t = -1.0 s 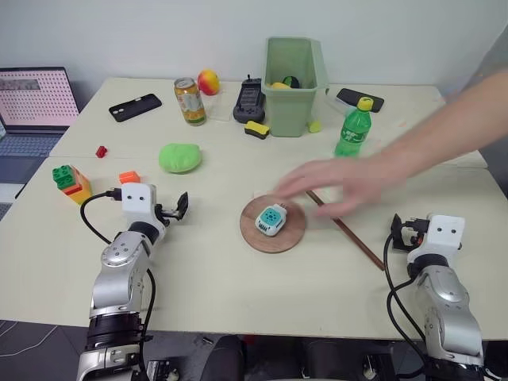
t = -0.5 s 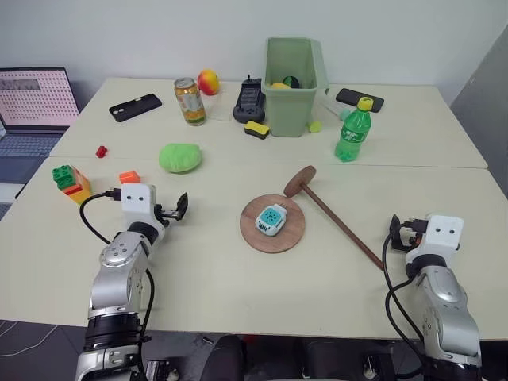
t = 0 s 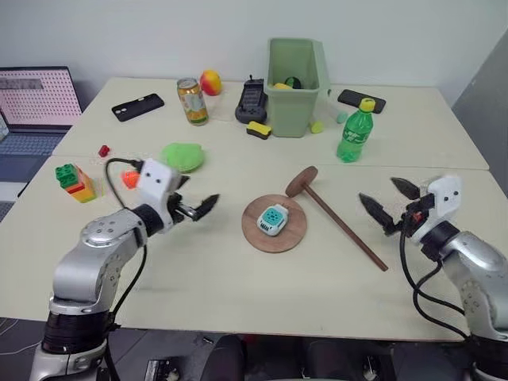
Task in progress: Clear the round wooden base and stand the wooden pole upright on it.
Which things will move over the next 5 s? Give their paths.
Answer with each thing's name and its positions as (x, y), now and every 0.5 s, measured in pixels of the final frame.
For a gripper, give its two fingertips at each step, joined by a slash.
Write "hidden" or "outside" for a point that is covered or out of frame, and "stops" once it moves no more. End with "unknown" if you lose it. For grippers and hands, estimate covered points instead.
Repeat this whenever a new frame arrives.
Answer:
teal and white plug adapter: (272, 220) (273, 220) (282, 222) (280, 216) (197, 180) (144, 161) (139, 157) (135, 162) (133, 161) (126, 162) (126, 162)
left gripper: (220, 194)/(190, 176) (282, 240)/(257, 214) (296, 236)/(270, 211) (292, 225)/(274, 210) (211, 185)/(186, 177) (160, 159)/(132, 157) (163, 143)/(133, 141) (204, 169)/(178, 148) (249, 218)/(236, 183) (256, 229)/(242, 192) (256, 229)/(242, 192)
right gripper: (359, 193)/(391, 178) (331, 242)/(346, 209) (333, 251)/(351, 218) (333, 244)/(352, 211) (323, 239)/(341, 207) (315, 234)/(332, 202) (315, 227)/(333, 196) (318, 202)/(336, 174) (299, 197)/(309, 184) (298, 205)/(311, 183) (302, 200)/(309, 190)

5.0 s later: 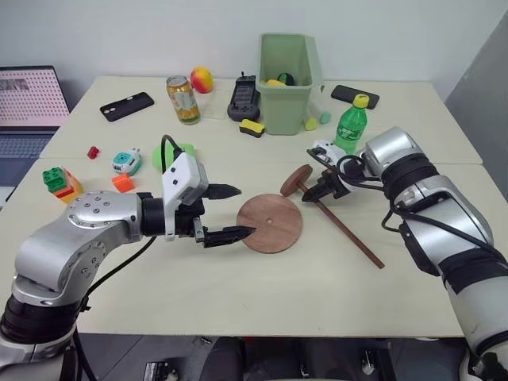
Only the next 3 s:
teal and white plug adapter: (126, 162) (122, 164) (133, 160) (134, 160) (134, 160) (139, 169) (137, 168)
wooden pole with disc top: (324, 208) (314, 140) (279, 115) (279, 127) (278, 135) (274, 156) (275, 156)
left gripper: (256, 229)/(242, 192) (253, 204)/(233, 168) (232, 264)/(206, 233) (235, 263)/(209, 231) (240, 260)/(214, 228) (238, 258)/(212, 226) (233, 245)/(207, 214)
right gripper: (302, 200)/(309, 190) (299, 127)/(302, 122) (267, 104)/(274, 101) (266, 122)/(274, 118) (266, 133)/(273, 129) (262, 161)/(270, 156) (261, 212)/(275, 197)

